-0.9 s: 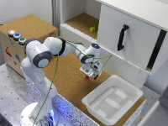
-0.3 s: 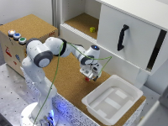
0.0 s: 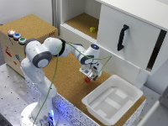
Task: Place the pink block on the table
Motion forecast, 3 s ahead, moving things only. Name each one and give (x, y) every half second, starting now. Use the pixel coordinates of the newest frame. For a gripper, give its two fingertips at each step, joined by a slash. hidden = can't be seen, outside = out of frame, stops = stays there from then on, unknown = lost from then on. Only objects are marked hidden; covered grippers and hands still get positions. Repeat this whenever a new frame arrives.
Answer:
gripper: (93, 76)/(88, 73) (93, 71)/(86, 66) (92, 68)/(84, 63) (92, 68)/(84, 63) (92, 68)/(84, 63) (92, 68)/(84, 63) (90, 65)/(83, 60)

